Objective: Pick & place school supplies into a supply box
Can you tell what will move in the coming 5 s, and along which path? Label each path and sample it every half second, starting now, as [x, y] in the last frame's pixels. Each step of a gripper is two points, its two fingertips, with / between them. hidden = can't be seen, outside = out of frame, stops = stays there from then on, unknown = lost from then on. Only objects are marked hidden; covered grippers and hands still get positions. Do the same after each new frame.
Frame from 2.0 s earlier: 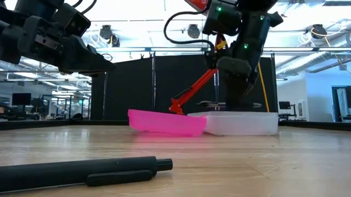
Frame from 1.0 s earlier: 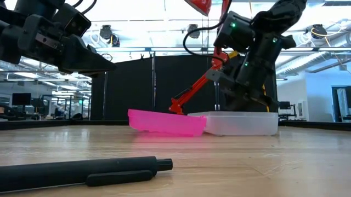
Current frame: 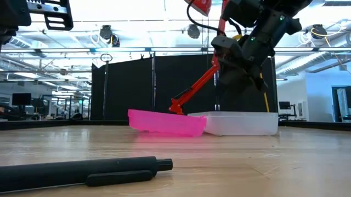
clear supply box with pink lid: [203, 123] [203, 123] [203, 123] [203, 123] [203, 123] [203, 123] [203, 123] [198, 124] [194, 124] stops
robot's left gripper: outside outside outside outside [68, 5]/[66, 4] [85, 20]/[77, 15] [86, 20]/[77, 16] [86, 19]/[78, 15] [86, 19]/[78, 15] [92, 23]/[85, 19] [92, 24]/[85, 20]
robot's right gripper: [214, 99]/[221, 105] [214, 98]/[221, 104] [214, 98]/[221, 104] [213, 97]/[220, 103] [210, 95]/[215, 100] [235, 102]/[235, 102] [273, 109]/[273, 109] [274, 128]/[274, 128] [282, 118]/[282, 118] [211, 32]/[211, 32] [129, 20]/[125, 36]

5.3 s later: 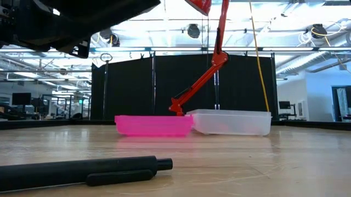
black pen: [82, 173] [82, 173] [82, 173] [87, 167] [98, 150] [133, 101] [189, 52] [212, 70] [216, 85] [220, 90] [217, 94]
robot's left gripper: [91, 28]/[84, 24] [97, 34]/[90, 30] [100, 42]/[94, 39] [100, 42]/[94, 39] [100, 42]/[94, 39] [100, 43]/[93, 40] [100, 43]/[93, 40] [100, 41]/[93, 40] [100, 41]/[93, 42] [100, 53]/[95, 56] [106, 59]/[101, 63]
robot's right gripper: [75, 17]/[80, 37] [56, 122]/[64, 109] [103, 177]/[90, 149] outside/[118, 191] [139, 164]/[137, 163] [162, 94]/[161, 93] [208, 48]/[207, 47] [228, 58]/[227, 58] [216, 89]/[215, 88] [220, 92]/[219, 92] [218, 97]/[217, 97]

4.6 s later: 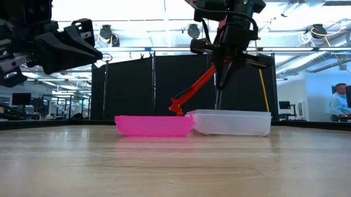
black pen: [220, 91] [216, 96] [214, 100] hidden hidden hidden hidden hidden hidden hidden hidden
robot's left gripper: [102, 54]/[96, 57] [105, 62]/[100, 65] [101, 68]/[95, 72] [101, 67]/[95, 71] [101, 67]/[95, 71] [102, 64]/[96, 67] [110, 13]/[106, 8] outside [88, 13]/[88, 13] [66, 20]/[66, 20] [54, 34]/[54, 34]
robot's right gripper: [220, 93]/[219, 92] [219, 102]/[218, 102] [216, 114]/[215, 114] [220, 128]/[215, 126] [215, 114]/[208, 112] [200, 48]/[196, 46] [225, 13]/[225, 13] [260, 12]/[260, 12] [274, 27]/[274, 27] [276, 40]/[276, 40] [276, 43]/[276, 43]

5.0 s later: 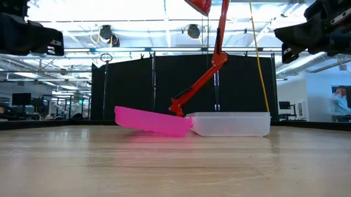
robot's left gripper: [54, 34]/[54, 34] [76, 52]/[76, 52] [83, 58]/[80, 56] [84, 54]/[80, 52] stops
robot's right gripper: [276, 43]/[276, 43] [271, 56]/[271, 56] [271, 59]/[271, 59] stops

